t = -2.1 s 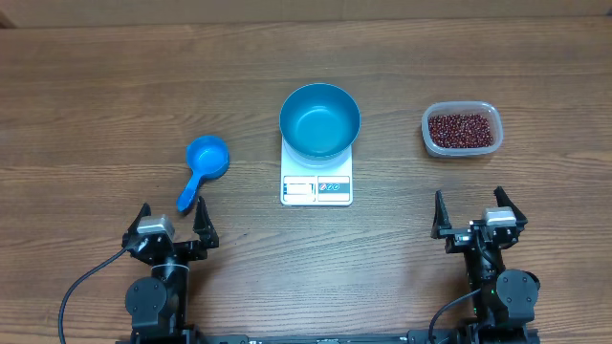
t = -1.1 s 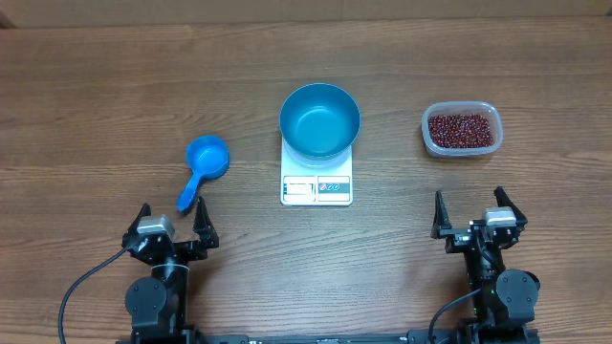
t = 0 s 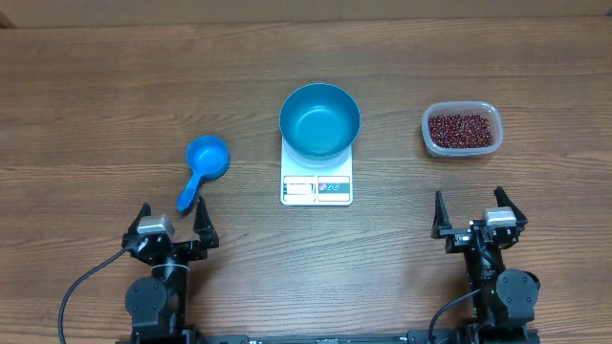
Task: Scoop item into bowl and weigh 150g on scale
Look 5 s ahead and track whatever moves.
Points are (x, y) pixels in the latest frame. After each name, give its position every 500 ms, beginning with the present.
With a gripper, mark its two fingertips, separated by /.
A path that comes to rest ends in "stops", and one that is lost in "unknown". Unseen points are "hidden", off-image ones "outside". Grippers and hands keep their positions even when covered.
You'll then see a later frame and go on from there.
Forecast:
robot's left gripper: (149, 206)/(199, 199) (149, 206)/(199, 199) (149, 206)/(199, 199) (149, 206)/(199, 199) (149, 206)/(199, 199) (149, 206)/(199, 199) (150, 205)/(200, 199) (142, 207)/(196, 201) (129, 190)/(187, 183) (124, 150)/(184, 148) (148, 135)/(198, 143)

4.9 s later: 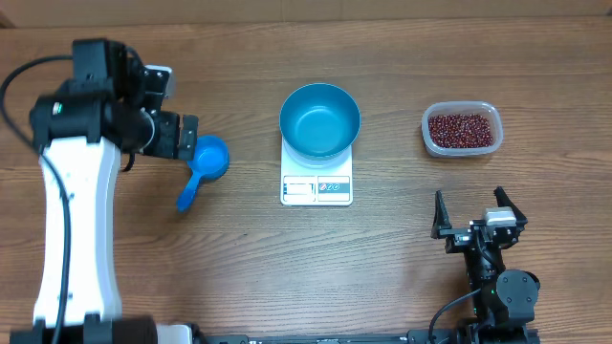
robot's left gripper: (142, 134)/(195, 141) (163, 149)/(206, 160) (163, 143)/(204, 154) (164, 144)/(203, 154) (164, 140)/(203, 149) (165, 140)/(204, 149) (167, 147)/(205, 157) stops

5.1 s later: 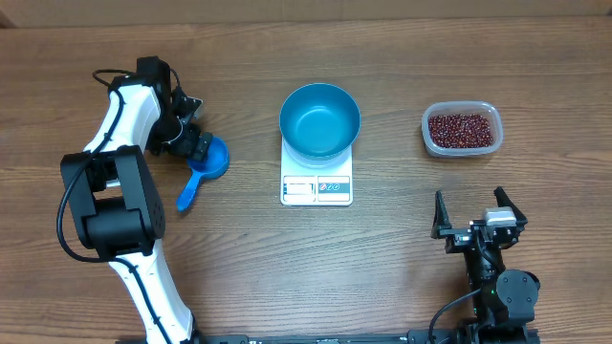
blue plastic scoop: (204, 168) (204, 168) (202, 167) (201, 166) (199, 164) (197, 163) (196, 162) (192, 154) (186, 136) (208, 102) (269, 89)
robot's left gripper: (168, 150)/(205, 159) (169, 153)/(205, 161) (169, 152)/(204, 161) (173, 153)/(201, 160) (174, 152)/(201, 159) (185, 149)/(193, 151) (187, 149)/(188, 149) (188, 157)/(188, 157) (175, 132)/(176, 132) (187, 90)/(187, 90) (258, 79)/(258, 79)

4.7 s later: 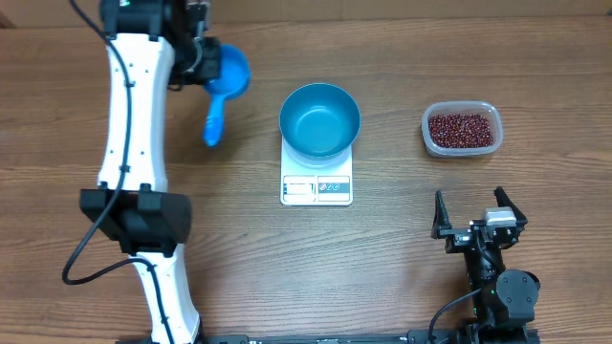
blue plastic scoop: (225, 86) (299, 91) (329, 98) (352, 115) (359, 121) (362, 123) (365, 125) (366, 125) (367, 123) (365, 120) (362, 116)
robot's left gripper: (212, 77)/(212, 77) (284, 86)/(284, 86) (312, 101)/(312, 101) (329, 128)/(329, 128) (338, 136)/(338, 135) (338, 135)/(338, 135) (337, 135)/(337, 135) (338, 135)/(338, 135) (341, 137)/(341, 137) (333, 132)/(334, 132) (338, 133)/(338, 133)
robot's right gripper: (441, 193)/(495, 189) (441, 193)/(495, 189) (441, 193)/(495, 189) (441, 193)/(495, 189) (441, 193)/(495, 189) (437, 192)/(487, 188) (447, 180)/(498, 178) (423, 143)/(467, 136) (401, 142)/(427, 140) (399, 127)/(415, 144) (400, 123)/(415, 143)

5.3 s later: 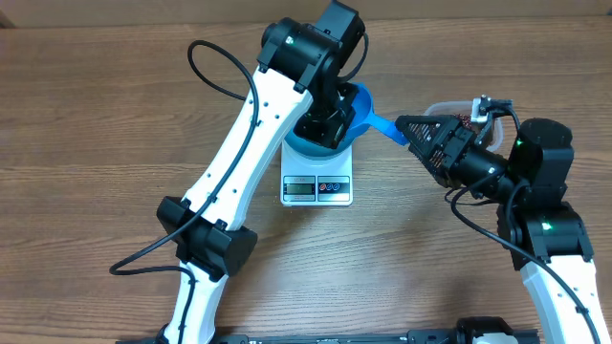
blue plastic scoop: (360, 114) (374, 120) (377, 121) (377, 122) (379, 123) (381, 125) (384, 127) (385, 129) (388, 129) (392, 128) (409, 127)
robot's left gripper: (342, 136)/(343, 135) (358, 141)/(358, 140) (358, 141)/(358, 140) (358, 141)/(358, 140) (361, 143)/(361, 143) (362, 144)/(363, 144) (365, 146)/(365, 146) (362, 151)/(367, 140) (353, 168)/(377, 121) (349, 153)/(380, 106) (319, 130)/(364, 84)
robot's right gripper: (399, 123)/(413, 143) (400, 125)/(411, 141) (402, 128)/(409, 139) (402, 128)/(409, 139) (404, 128)/(410, 137) (407, 128)/(411, 134) (409, 130)/(410, 131) (410, 131)/(410, 131) (410, 130)/(410, 130) (413, 132)/(413, 132) (422, 137)/(422, 137)

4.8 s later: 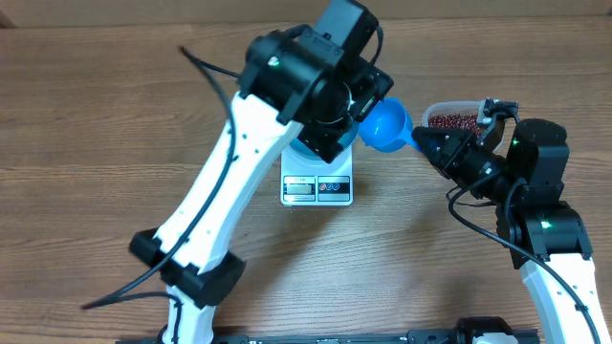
blue plastic scoop: (395, 128) (431, 127) (468, 125) (490, 124) hidden hidden hidden hidden (469, 131) stops
robot's left gripper: (339, 142)/(377, 94) (285, 113)/(342, 87) (238, 97)/(300, 89) (225, 89)/(288, 88) (214, 84)/(277, 85) (175, 76)/(239, 76) (179, 76)/(241, 78) stops
robot's right gripper: (418, 134)/(418, 134) (440, 138)/(440, 138) (491, 126)/(491, 126) (495, 116)/(495, 116) (487, 107)/(487, 107) (473, 113)/(473, 113) (470, 120)/(471, 120) (464, 122)/(464, 122) (457, 126)/(457, 126) stops

